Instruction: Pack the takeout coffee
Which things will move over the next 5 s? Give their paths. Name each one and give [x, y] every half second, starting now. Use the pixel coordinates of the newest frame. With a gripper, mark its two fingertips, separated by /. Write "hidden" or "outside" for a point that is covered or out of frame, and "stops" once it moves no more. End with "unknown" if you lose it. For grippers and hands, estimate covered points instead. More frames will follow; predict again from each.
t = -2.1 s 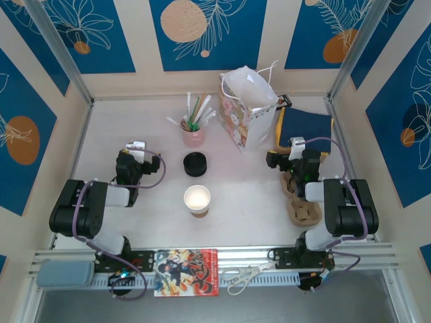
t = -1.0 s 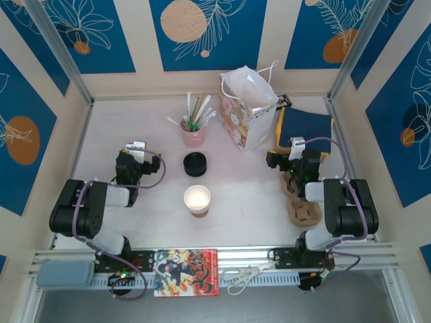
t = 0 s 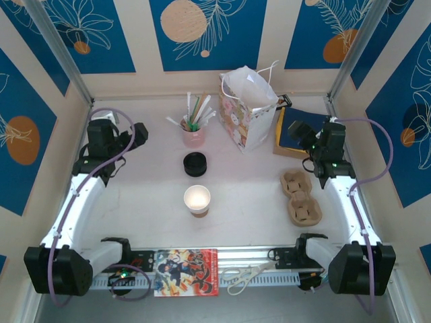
brown paper cup: [197, 200] [197, 200] [197, 200] [197, 200] [197, 200] [197, 200] [194, 195] [185, 191] [169, 189] [160, 182] [159, 169]
stack of paper cups: [198, 203] [198, 203] [198, 203] [198, 203] [198, 203] [198, 203] [195, 200] [186, 197] [171, 195] [161, 194] [161, 193]
robot's left gripper: [119, 139]/[140, 129] [136, 171]/[156, 161] [165, 188]/[181, 186] [179, 195]/[188, 195] [182, 196]/[187, 196] [183, 196]/[185, 196] [182, 193]/[183, 193] [171, 188]/[171, 188] [152, 184]/[152, 184] [145, 183]/[145, 183] [142, 167]/[143, 167]
robot's right gripper: [297, 127]/[315, 142] [262, 139]/[282, 147] [235, 158]/[257, 160] [233, 163]/[256, 163] [234, 163]/[257, 163] [234, 163]/[257, 163] [233, 163]/[257, 163] [231, 165]/[255, 165] [227, 164]/[251, 163] stops

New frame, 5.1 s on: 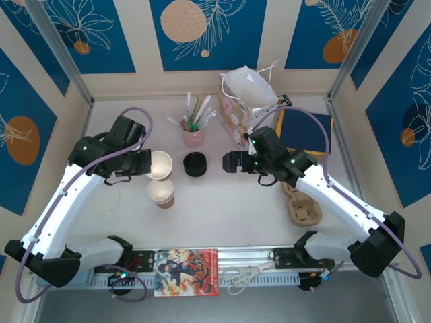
brown paper cup: [159, 166] [188, 177] [216, 187] [222, 191] [222, 193] stops
robot's left gripper: [143, 165]/[144, 165] [176, 168]/[177, 168] [207, 183]/[208, 183] [211, 187]/[211, 188] [209, 190]/[212, 191] [202, 187]/[216, 190] [184, 170]/[208, 171] [171, 156]/[191, 154] [181, 160]/[192, 160] [182, 161]/[191, 160] [182, 162]/[187, 162]
robot's right gripper: [227, 162]/[251, 161] [236, 162]/[260, 162] [250, 165]/[274, 168] [253, 166]/[277, 169] [252, 167]/[276, 170] [248, 170]/[272, 172] [241, 169]/[265, 169] [224, 158]/[247, 159] [211, 159]/[235, 161] stops

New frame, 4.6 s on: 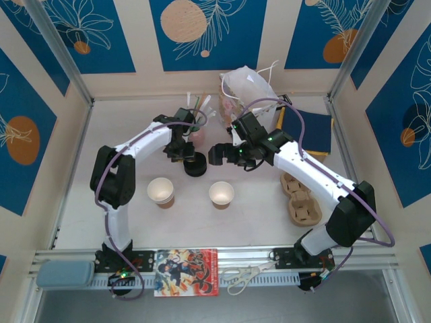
black cup lid: [195, 161] [195, 161] [195, 160] [196, 156] [197, 149] [199, 141] [201, 133] [202, 127] stops
robot's left gripper: [182, 161]/[190, 161] [182, 162]/[186, 162] [183, 162]/[185, 162] [184, 159]/[185, 159] [187, 158]/[187, 158] [195, 152]/[195, 151] [199, 139]/[199, 139] [201, 134]/[201, 133] stops
robot's right gripper: [213, 160]/[236, 161] [213, 160]/[236, 161] [213, 160]/[236, 161] [213, 160]/[236, 161] [212, 153]/[234, 156] [215, 139]/[228, 148] [214, 125]/[219, 140] [209, 120]/[212, 138] [206, 118]/[208, 136] [204, 115]/[206, 132] [203, 116]/[204, 132]

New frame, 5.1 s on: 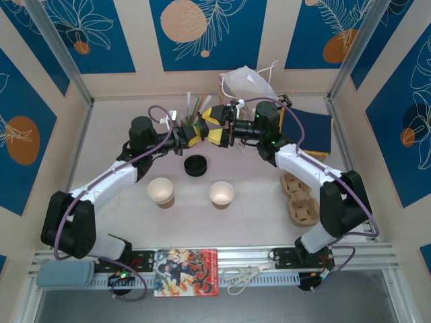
black cup lid: [202, 127] [203, 127] [209, 130] [217, 145] [221, 170] [220, 185] [221, 191] stops
robot's left gripper: [201, 133]/[201, 133] [201, 134]/[201, 133] [194, 143]/[197, 136] [180, 153]/[191, 145] [169, 160]/[188, 153] [164, 161]/[184, 156] stops
robot's right gripper: [203, 116]/[204, 132] [202, 119]/[204, 132] [208, 119]/[210, 132] [217, 138]/[224, 148] [217, 169]/[231, 172] [215, 188]/[232, 185] [214, 191]/[230, 185] stops

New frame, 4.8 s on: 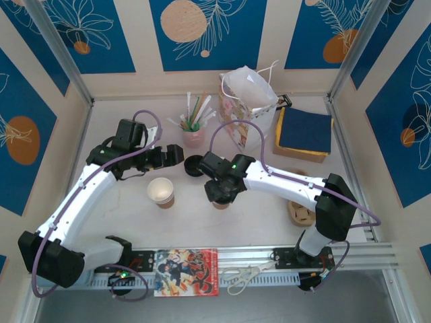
robot's left gripper: [162, 162]/[183, 157] [162, 163]/[183, 157] [162, 163]/[183, 158] [162, 163]/[183, 158] [162, 163]/[183, 158] [164, 164]/[184, 158] [171, 165]/[191, 161] [192, 179]/[211, 177] [198, 184]/[213, 182] [202, 186]/[214, 184] [203, 190]/[214, 189]
robot's right gripper: [215, 193]/[232, 186] [214, 192]/[231, 186] [213, 193]/[230, 186] [212, 193]/[229, 186] [212, 194]/[230, 186] [212, 193]/[233, 185] [215, 184]/[237, 180] [232, 188]/[249, 189] [234, 186]/[249, 188] [230, 186]/[241, 188] [229, 191]/[240, 193]

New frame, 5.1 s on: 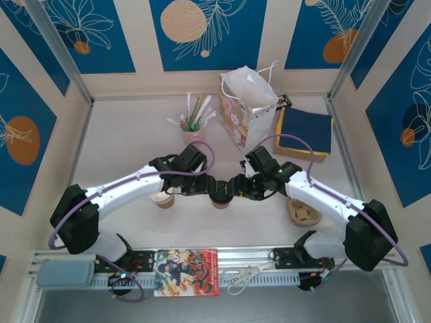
robot's right gripper: [229, 192]/[240, 194] [228, 194]/[238, 195] [228, 194]/[238, 195] [228, 194]/[238, 195] [226, 194]/[239, 196] [223, 199]/[234, 200] [223, 200]/[233, 201] [226, 196]/[238, 198] [230, 193]/[237, 195] stops

